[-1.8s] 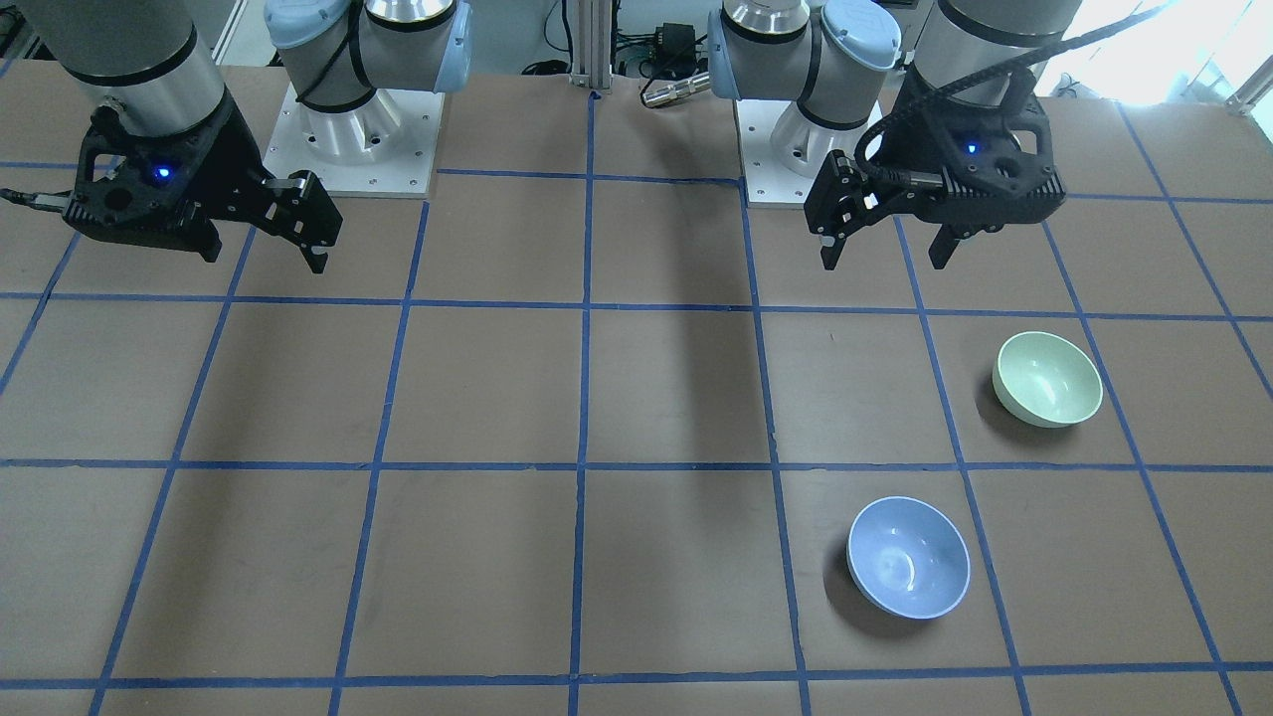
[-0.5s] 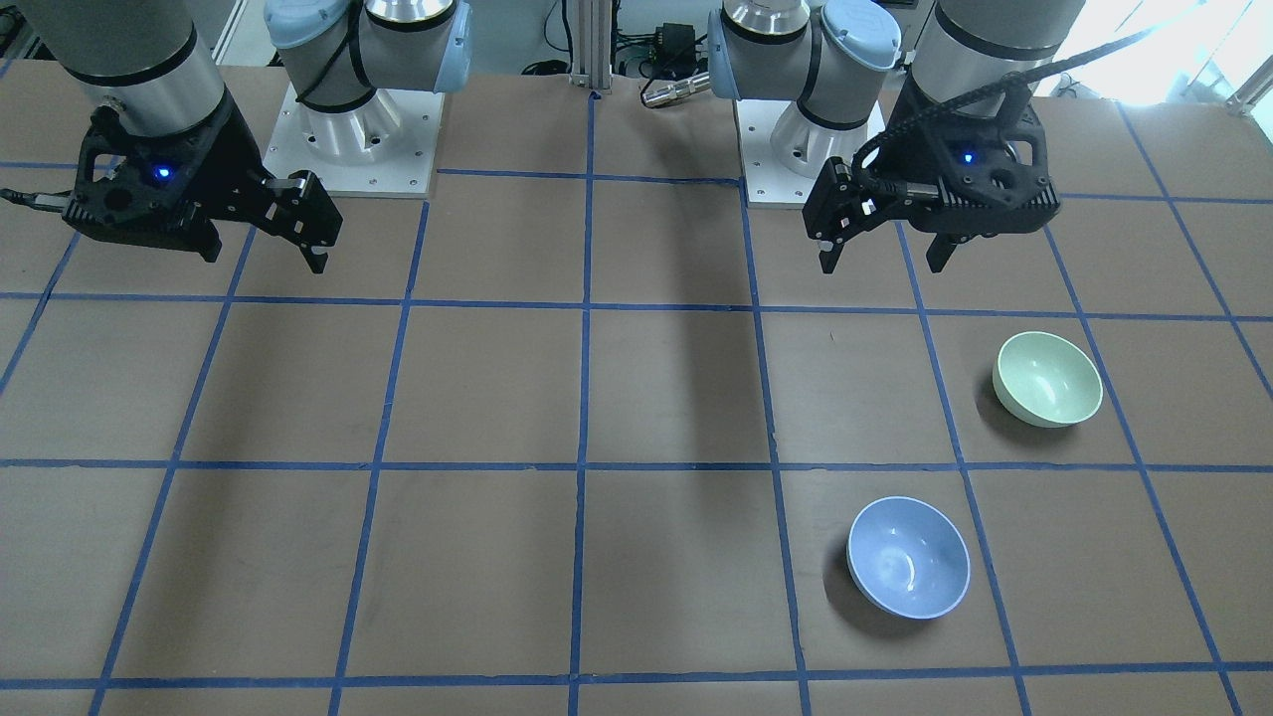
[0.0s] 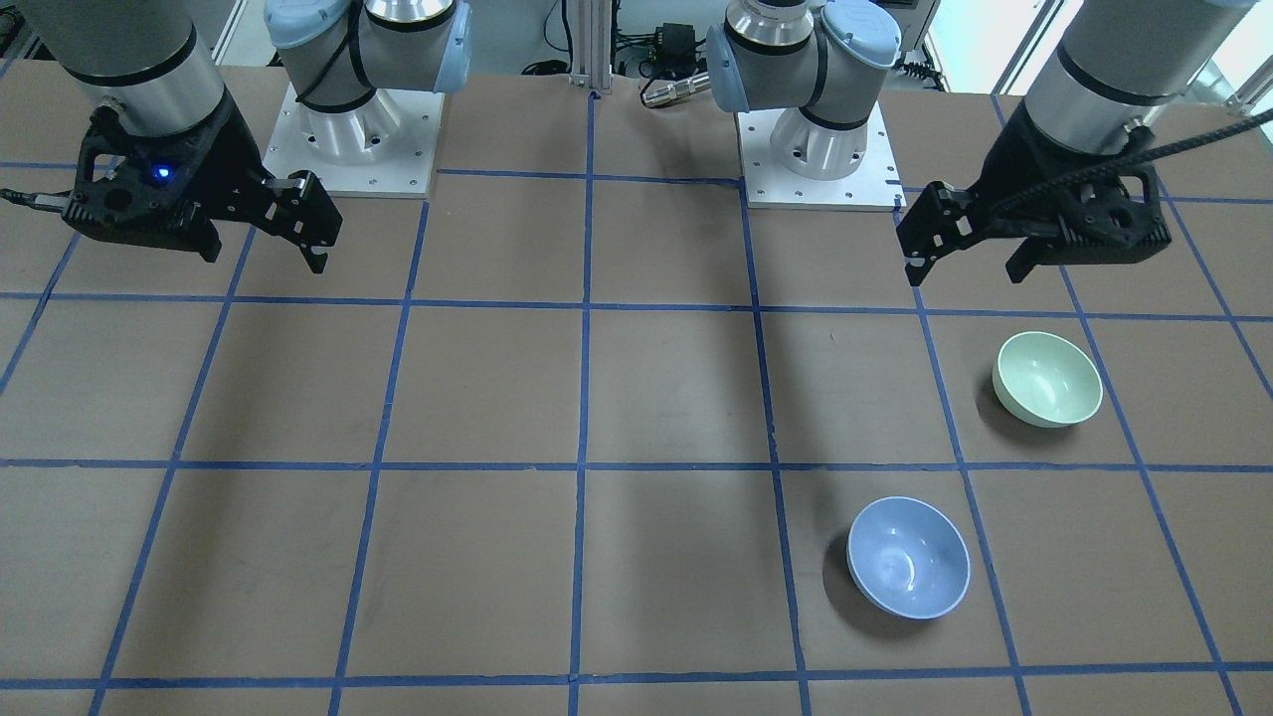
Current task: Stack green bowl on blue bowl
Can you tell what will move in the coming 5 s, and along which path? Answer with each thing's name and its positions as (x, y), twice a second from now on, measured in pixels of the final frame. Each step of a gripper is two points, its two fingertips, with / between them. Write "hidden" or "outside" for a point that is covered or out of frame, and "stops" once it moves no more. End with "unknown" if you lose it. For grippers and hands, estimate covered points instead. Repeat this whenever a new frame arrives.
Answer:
robot's left gripper: (993, 275)/(900, 278) (1087, 293)/(1009, 291) (1140, 318)/(1073, 312) (1135, 356)/(1074, 348) (1116, 374)/(1059, 367) (1093, 378)/(1038, 371) (1088, 382)/(1034, 375) (1079, 386)/(1035, 380) (1062, 386)/(1051, 385) (1065, 385)/(1055, 384) (1072, 382)/(1065, 381)

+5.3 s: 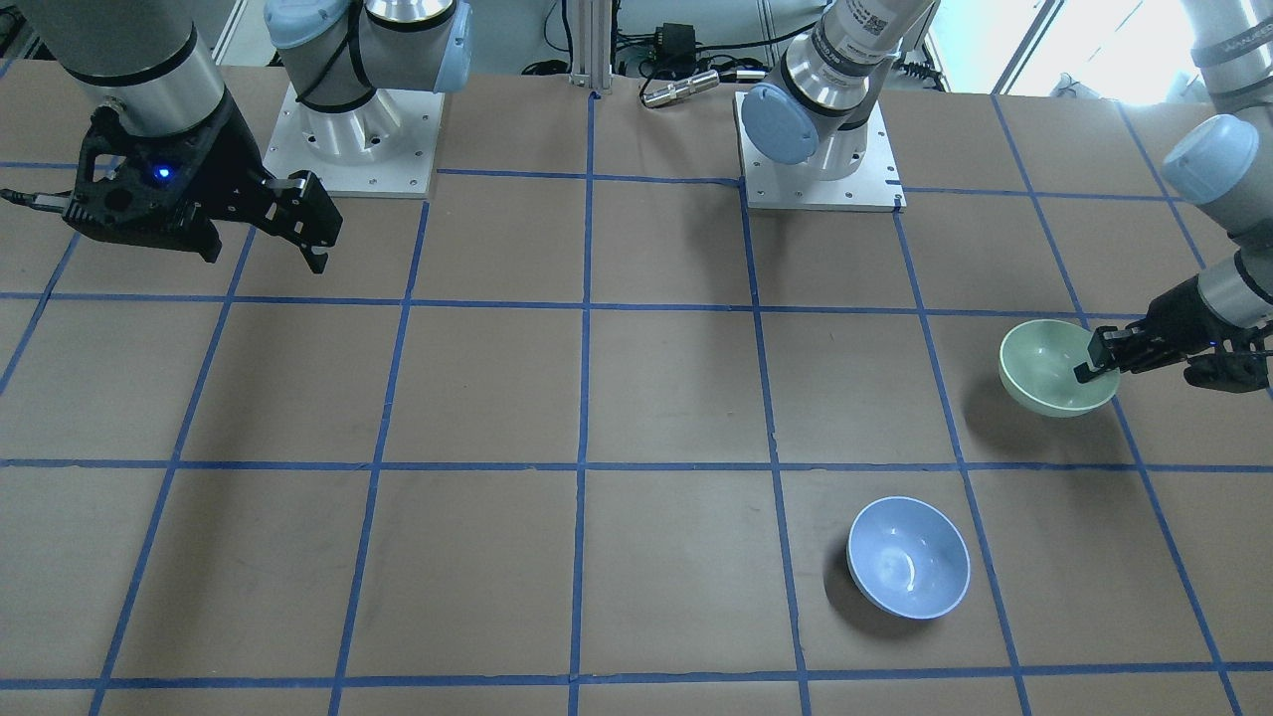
green bowl: (1058, 368) (1073, 410) (1037, 453) (996, 497) (963, 531) (942, 551) (930, 553) (919, 553) stops
robot's left gripper: (1078, 380)/(1073, 379) (1092, 405)/(1087, 405) (1061, 463)/(1057, 463) (998, 511)/(993, 511) (970, 536)/(965, 537) (959, 549)/(955, 550) (970, 545)/(954, 547) (999, 531)/(949, 538) (1011, 490)/(942, 498) (947, 405)/(855, 410) (896, 289)/(799, 289)

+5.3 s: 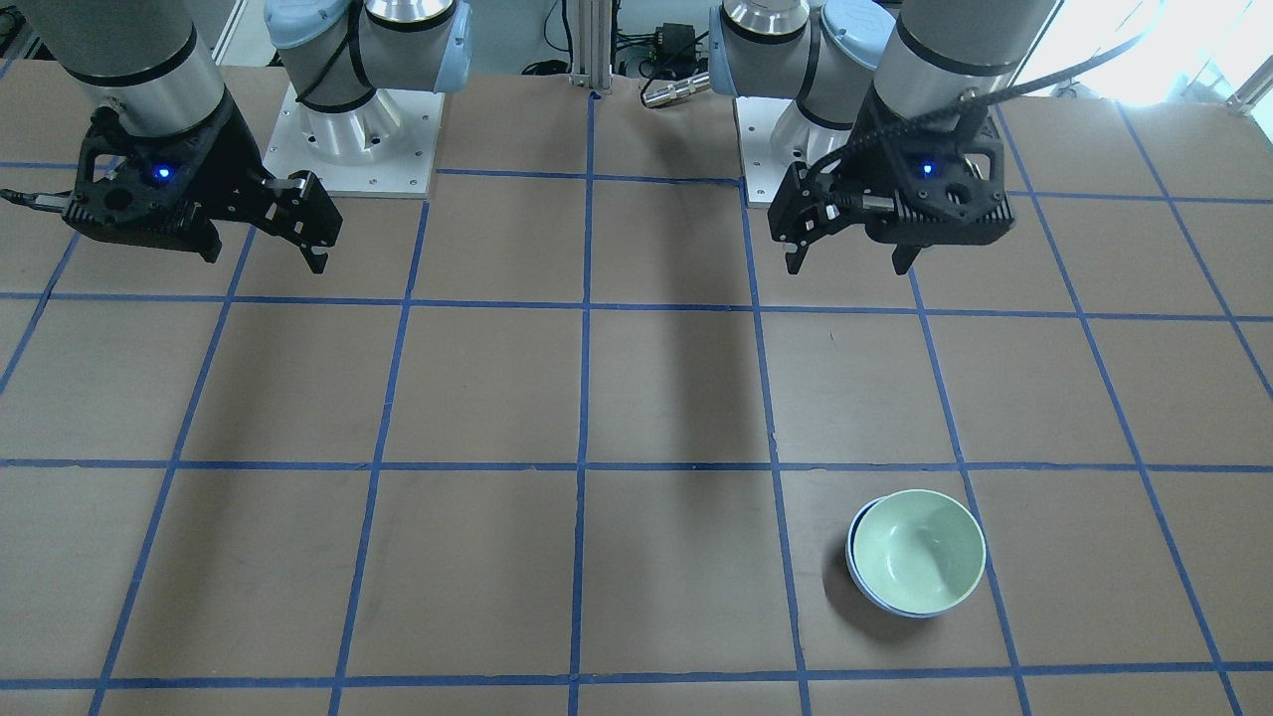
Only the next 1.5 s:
robot's left gripper: (888, 249)/(792, 246) (896, 250)/(800, 246) (902, 266)/(804, 259) (911, 262)/(811, 255)

